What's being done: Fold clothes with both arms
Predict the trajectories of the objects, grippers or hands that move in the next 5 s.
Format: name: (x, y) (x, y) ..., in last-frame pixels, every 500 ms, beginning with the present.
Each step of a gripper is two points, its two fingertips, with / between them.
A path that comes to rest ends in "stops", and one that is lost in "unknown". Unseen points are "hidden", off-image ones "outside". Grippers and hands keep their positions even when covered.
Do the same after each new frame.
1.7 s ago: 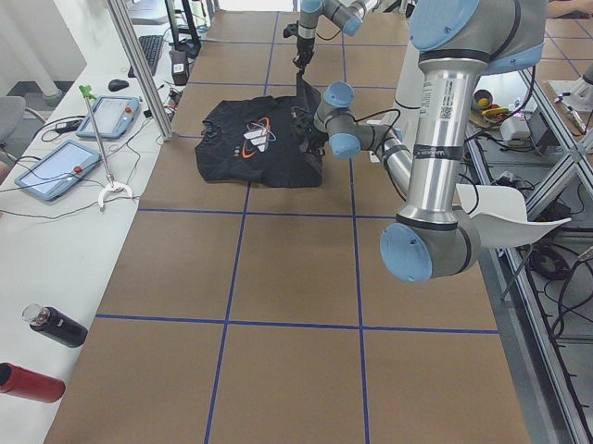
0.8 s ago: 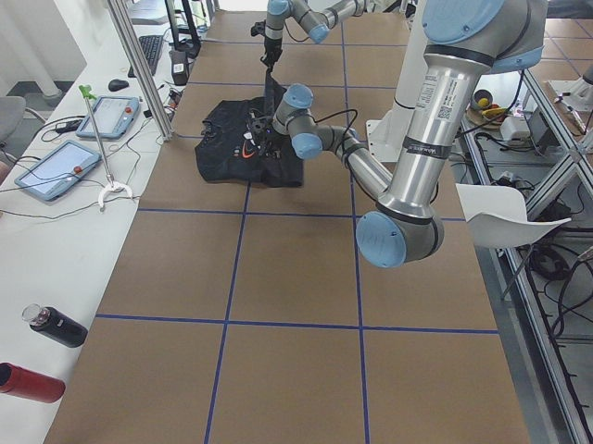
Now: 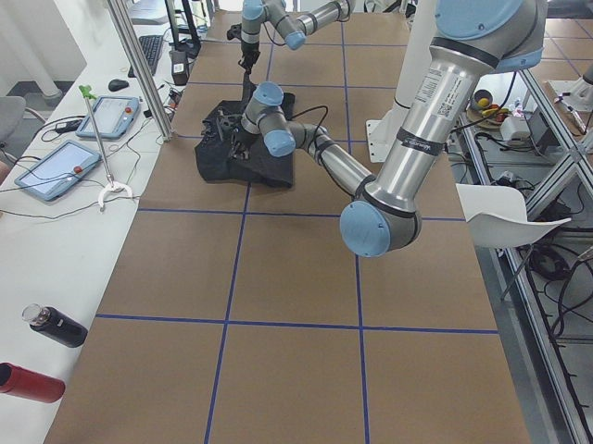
robot's left gripper: (233, 158)/(233, 157) (223, 163)/(223, 163) (217, 169)/(216, 169) (214, 174)/(214, 174) (213, 179)/(213, 178) (211, 184)/(210, 182) (208, 186)/(206, 181) (207, 184)/(206, 178) stops
robot's right gripper: (250, 73)/(250, 73) (245, 79)/(245, 79) (244, 83)/(244, 83) (242, 85)/(242, 85) (238, 87)/(238, 87) (231, 89)/(236, 85) (243, 87)/(250, 83) (268, 90)/(276, 86) (282, 99)/(289, 95) (286, 101)/(293, 97) (289, 102)/(294, 98)

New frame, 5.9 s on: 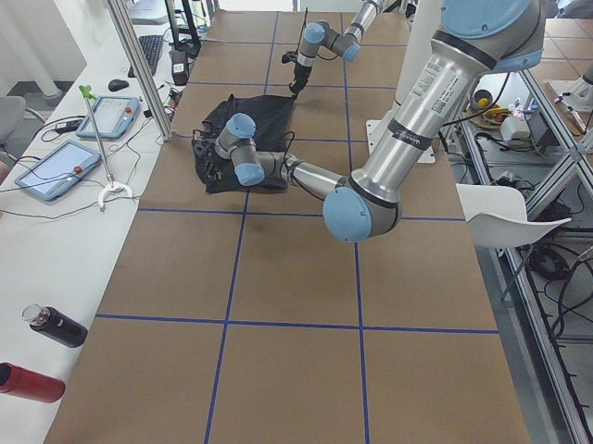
black t-shirt: (246, 143) (266, 135) (285, 127) (298, 123) (306, 122) stops
robot's left gripper: (208, 177)/(206, 171) (210, 175)/(208, 169) (223, 162)/(222, 157) (239, 152)/(238, 146) (251, 147)/(249, 140) (277, 156)/(272, 143) (296, 168)/(291, 155) (298, 172)/(293, 160) (299, 177)/(294, 166) (298, 174)/(295, 169) (295, 166)/(295, 165)
robot's right gripper: (295, 98)/(295, 98) (305, 89)/(305, 89) (338, 87)/(338, 87) (373, 91)/(373, 91) (372, 92)/(377, 88) (326, 79)/(339, 74) (294, 71)/(308, 68) (288, 73)/(302, 71) stops

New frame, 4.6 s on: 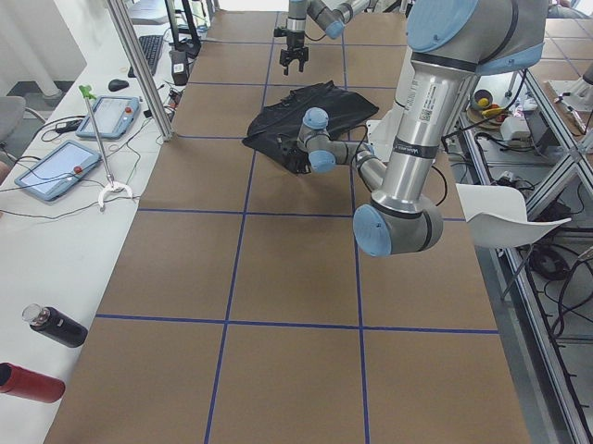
black t-shirt: (308, 121) (307, 121) (295, 130) (281, 140) (262, 145) (256, 148) stops
robot's left gripper: (297, 172)/(296, 169) (293, 165)/(293, 164) (251, 165)/(251, 164) (209, 163)/(209, 162) (188, 166)/(188, 165) (183, 171)/(183, 162) (195, 175)/(199, 154) (220, 175)/(222, 152) (232, 178)/(233, 156) (234, 181)/(235, 158) (237, 180)/(237, 157)
robot's right gripper: (287, 75)/(301, 72) (286, 74)/(300, 71) (284, 73)/(298, 71) (283, 73)/(297, 70) (282, 73)/(296, 70) (277, 73)/(291, 71) (285, 88)/(296, 85) (299, 104)/(305, 97) (310, 111)/(307, 101) (312, 122)/(308, 115) (315, 130)/(309, 123)

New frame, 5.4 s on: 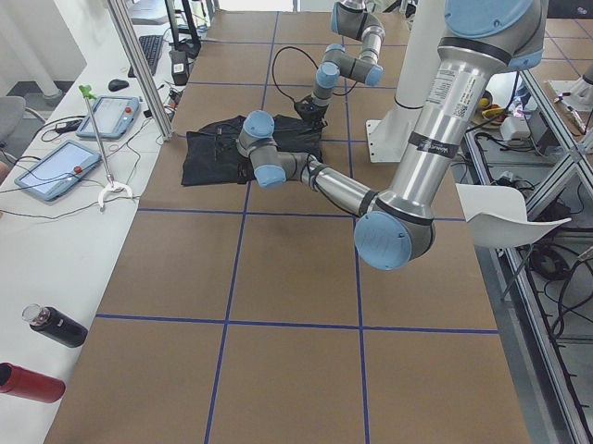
robot's right gripper: (314, 130)/(310, 125) (314, 130)/(311, 126) (315, 130)/(313, 127) (314, 128)/(314, 128) (317, 113)/(317, 113) (320, 113)/(320, 113) (321, 117)/(318, 112) (318, 119)/(318, 112) (316, 118)/(320, 113) (314, 118)/(322, 112) (311, 117)/(319, 112)

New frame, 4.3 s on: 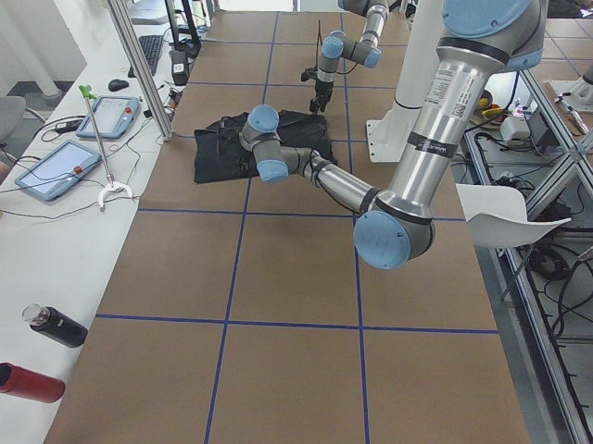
black t-shirt: (263, 145) (263, 145) (263, 145) (263, 145) (263, 145) (263, 145) (264, 145) (266, 144) (268, 143) (275, 141) (278, 141)
robot's left gripper: (239, 173)/(239, 150) (240, 173)/(239, 150) (241, 172)/(240, 149) (241, 172)/(241, 149) (241, 171)/(241, 148) (242, 171)/(241, 148) (242, 170)/(241, 147) (243, 169)/(242, 146) (260, 159)/(256, 137) (300, 158)/(292, 138) (329, 168)/(320, 151)
robot's right gripper: (314, 118)/(322, 112) (312, 117)/(320, 112) (310, 118)/(319, 112) (311, 119)/(320, 114) (311, 120)/(320, 115) (311, 121)/(319, 116) (314, 120)/(316, 119) (315, 118)/(315, 118) (323, 116)/(323, 115) (335, 115)/(336, 115) (337, 115)/(337, 115)

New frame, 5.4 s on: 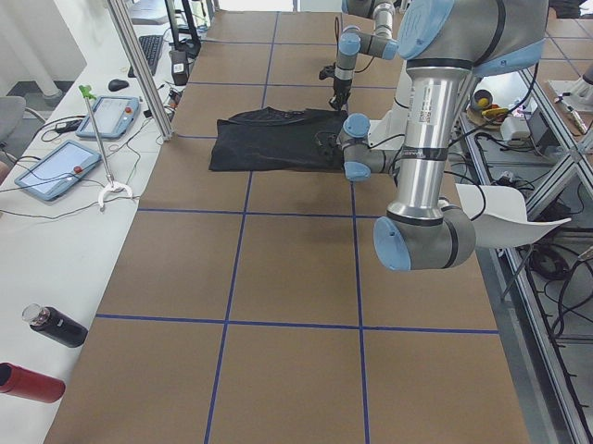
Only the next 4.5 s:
black t-shirt: (280, 141) (280, 141) (280, 141) (280, 141) (280, 141) (280, 140) (281, 139) (282, 137) (280, 136) (267, 137)
robot's left gripper: (340, 167)/(332, 153) (347, 169)/(340, 157) (351, 172)/(344, 160) (355, 172)/(348, 162) (353, 170)/(349, 163) (348, 163)/(348, 162) (350, 157)/(350, 157) (354, 145)/(354, 145) (330, 133)/(330, 132) (290, 129)/(290, 129)
robot's right gripper: (337, 115)/(337, 115) (337, 115)/(338, 115) (337, 115)/(338, 115) (337, 115)/(338, 115) (337, 115)/(338, 115) (337, 115)/(337, 115) (338, 111)/(338, 111) (339, 104)/(340, 104) (315, 92)/(315, 92) (281, 92)/(282, 92)

